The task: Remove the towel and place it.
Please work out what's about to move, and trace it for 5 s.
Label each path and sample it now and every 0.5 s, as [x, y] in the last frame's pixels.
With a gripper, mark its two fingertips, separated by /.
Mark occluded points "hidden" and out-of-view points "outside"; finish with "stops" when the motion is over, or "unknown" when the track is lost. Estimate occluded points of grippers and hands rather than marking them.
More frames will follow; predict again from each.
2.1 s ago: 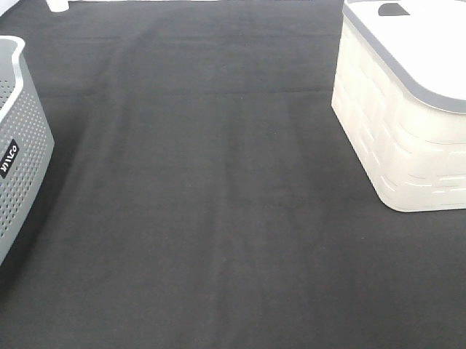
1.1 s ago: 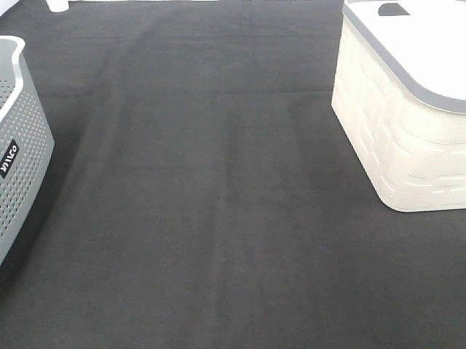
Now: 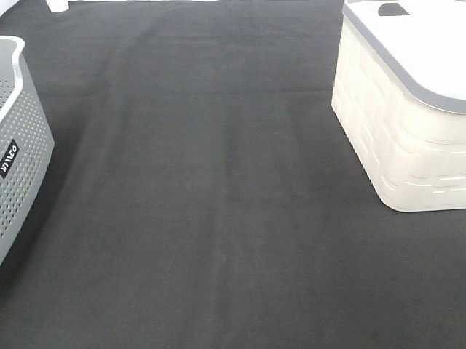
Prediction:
gray-purple towel: hidden hidden hidden hidden hidden hidden [41, 30] [133, 64] [133, 116] stops

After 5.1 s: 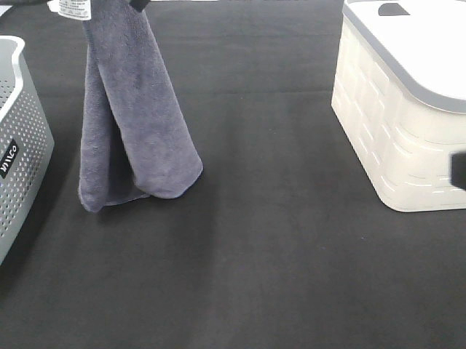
gray-purple towel: [131, 113] [161, 127] [165, 128] [153, 122] [159, 120] [159, 119] [157, 114] [152, 106] [142, 89] [149, 75] [198, 80]
left gripper: outside [169, 22]/[176, 22] [165, 12]/[172, 12] [156, 2]/[163, 2] [156, 1]/[163, 1] [156, 1]/[163, 1] [154, 1]/[161, 1] [151, 0]/[159, 0] outside outside outside
right gripper: [451, 170]/[465, 156] [394, 150]/[429, 126] [288, 164]/[323, 135] [189, 203]/[207, 170] [145, 196]/[160, 164] [139, 193]/[162, 168] [157, 189]/[177, 176] [172, 175]/[180, 170] [162, 158]/[169, 154] [183, 141]/[188, 137] [276, 97]/[281, 93]

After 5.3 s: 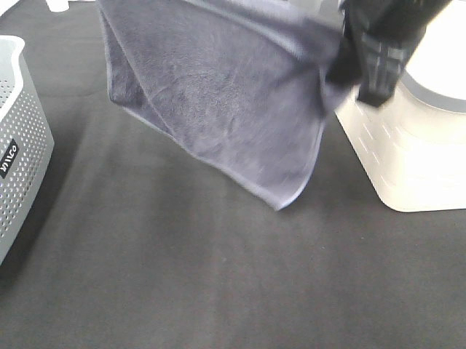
gray-purple towel: [224, 84] [218, 65] [216, 58] [215, 82] [208, 131] [217, 157] [221, 182] [219, 185] stops
left gripper: outside outside outside [110, 48]/[110, 52] [111, 135]/[111, 141] [119, 173]/[120, 179] [109, 182]/[116, 199] [110, 107]/[121, 124] [111, 33]/[125, 49] outside outside
right gripper: [326, 74]/[331, 70] [304, 14]/[310, 12] [290, 3]/[294, 1] [290, 50]/[293, 46] [293, 134]/[293, 128] [298, 182]/[298, 175] [307, 224]/[307, 204] [322, 160]/[328, 121] [336, 96]/[348, 38] outside outside

